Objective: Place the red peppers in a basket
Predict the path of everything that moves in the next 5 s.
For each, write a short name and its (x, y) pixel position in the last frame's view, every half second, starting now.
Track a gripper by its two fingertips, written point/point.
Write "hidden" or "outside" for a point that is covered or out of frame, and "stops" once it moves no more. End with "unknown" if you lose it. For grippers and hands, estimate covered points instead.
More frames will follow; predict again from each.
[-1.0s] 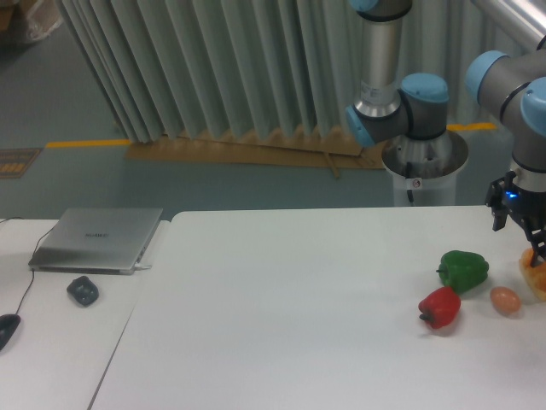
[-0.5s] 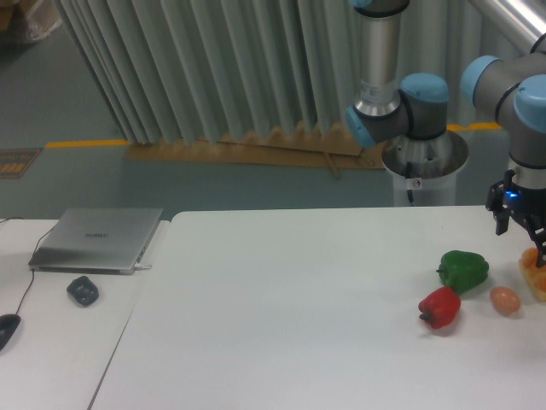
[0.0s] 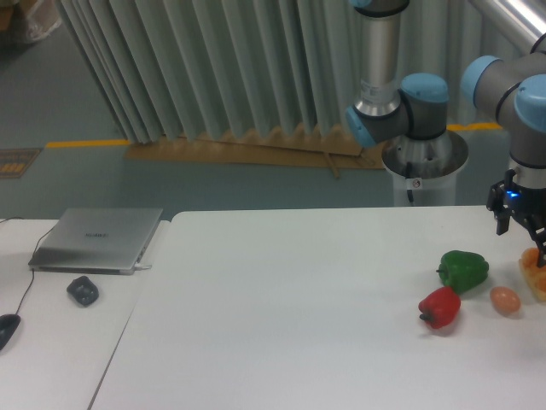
robot gripper: (500, 234)/(540, 266) (500, 234)/(540, 266) (498, 234)/(538, 266) (488, 237)/(531, 266) (454, 259)/(499, 283) (420, 280)/(468, 299) (412, 281)/(457, 304) (421, 285)/(464, 309) (424, 294)/(463, 317) (428, 301)/(458, 318) outside

